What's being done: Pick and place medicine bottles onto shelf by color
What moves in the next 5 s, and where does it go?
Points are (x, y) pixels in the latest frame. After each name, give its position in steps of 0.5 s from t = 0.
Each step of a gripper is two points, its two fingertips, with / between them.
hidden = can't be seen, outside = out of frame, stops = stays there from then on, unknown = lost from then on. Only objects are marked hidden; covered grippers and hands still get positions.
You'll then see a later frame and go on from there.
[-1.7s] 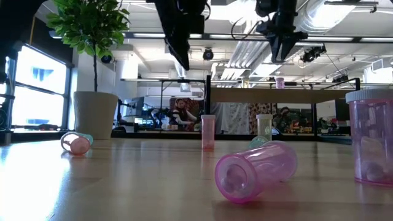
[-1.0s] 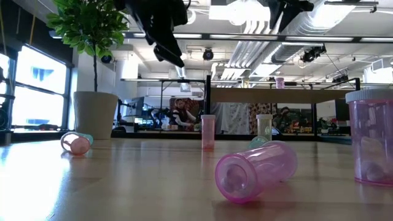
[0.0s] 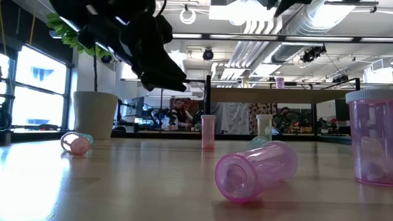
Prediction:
small salmon-pink pill bottle: (208, 132) (208, 132) (208, 132) (208, 132) (209, 132) (210, 132) (210, 131) (211, 128) (203, 80) (194, 49) (194, 35)
robot's left gripper: (184, 89)/(184, 80) (187, 106)/(189, 97) (194, 130)/(199, 125) (199, 136)/(204, 134) (206, 142)/(213, 141) (208, 141)/(212, 140) (210, 138)/(213, 138) (211, 135)/(213, 134) (205, 85)/(207, 82) (195, 53)/(196, 50) (198, 39)/(198, 36)
robot's right gripper: (268, 11)/(275, 17) outside outside outside outside outside outside outside outside outside outside

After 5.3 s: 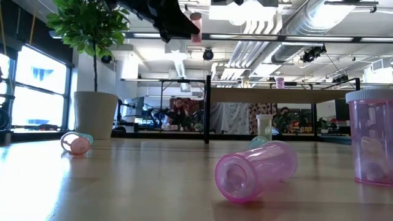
small salmon-pink pill bottle: (196, 28) (196, 33) (199, 28) (202, 22) (202, 21) (205, 24) (217, 11) (239, 6) (241, 31) (232, 52) (224, 71)
robot's left gripper: (198, 36)/(198, 34) (198, 42)/(198, 39) (203, 33)/(203, 31) (205, 28)/(206, 25) (205, 28)/(206, 25) (205, 29)/(206, 23) (198, 27)/(201, 20) (196, 26)/(199, 21) (193, 30)/(197, 26) (189, 34)/(194, 31) (185, 36)/(192, 34)
robot's right gripper: outside/(214, 2) (199, 3)/(199, 17) (197, 8)/(198, 20) (198, 8)/(199, 20) (198, 11)/(199, 17) (200, 13)/(200, 19) (212, 2)/(214, 6) outside (236, 27)/(238, 30) (222, 48)/(224, 50) (220, 66)/(222, 68)

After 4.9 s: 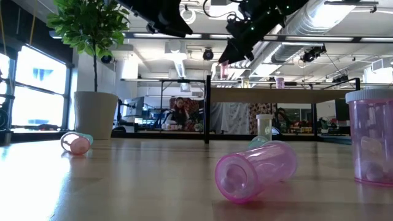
small salmon-pink pill bottle: (224, 69) (222, 77) (221, 82) stops
robot's left gripper: (186, 36)/(192, 34) (184, 36)/(191, 35) (184, 36)/(191, 35) (183, 37)/(190, 36) (183, 38)/(189, 37) (182, 38)/(189, 37) (182, 39)/(189, 37) (182, 39)/(189, 38) (182, 39)/(189, 38) (182, 39)/(189, 38) (176, 45)/(182, 43)
robot's right gripper: (220, 63)/(223, 65) (217, 74)/(220, 77) (217, 78)/(220, 80) (216, 79)/(219, 81) (217, 80)/(220, 82) (217, 80)/(221, 82) (217, 80)/(221, 82) (218, 80)/(222, 82) (217, 80)/(222, 82) (218, 74)/(222, 76) (221, 58)/(225, 61)

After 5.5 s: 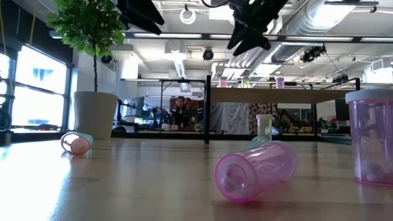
robot's left gripper: (161, 33)/(164, 24) (138, 30)/(138, 13) (115, 39)/(126, 23) (106, 64)/(125, 55) (102, 77)/(122, 70) (83, 91)/(104, 88) (118, 93)/(143, 82) (188, 54)/(207, 31) (155, 54)/(170, 46) (144, 44)/(153, 41) (142, 42)/(151, 39)
robot's right gripper: (230, 49)/(235, 55) (241, 38)/(247, 47) (266, 42)/(272, 51) (286, 48)/(289, 55) (295, 41)/(300, 49) (296, 37)/(303, 45) (298, 37)/(301, 46) (296, 38)/(300, 46) (290, 29)/(300, 38) (281, 26)/(295, 35) (276, 55)/(295, 61)

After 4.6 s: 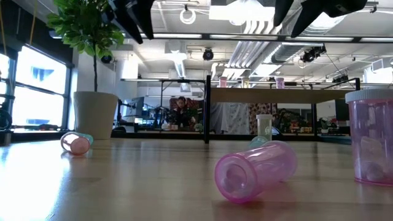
robot's right gripper: (279, 29)/(294, 38) (274, 61)/(294, 68) (256, 102)/(279, 108) (249, 117)/(271, 122) (304, 102)/(329, 105) (381, 70)/outside outside outside outside outside outside

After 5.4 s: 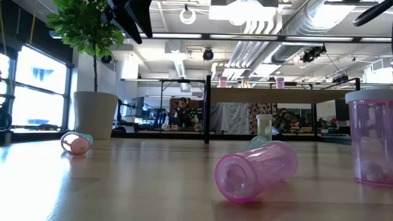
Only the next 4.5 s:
teal pill bottle: hidden hidden hidden (341, 36) (257, 22) (257, 23) (271, 35) (284, 47) (297, 60) (307, 69)
robot's left gripper: (142, 43)/(151, 38) (142, 43)/(151, 38) (142, 44)/(151, 39) (143, 49)/(149, 46) (145, 53)/(149, 51) (149, 55)/(154, 52) (147, 57)/(152, 55) stops
robot's right gripper: outside outside outside (338, 22)/(349, 35) (261, 13)/(266, 24) (260, 18)/(264, 25) (287, 28)/(293, 30) (296, 42)/(303, 43) (296, 56)/(302, 57) (307, 65)/(314, 65)

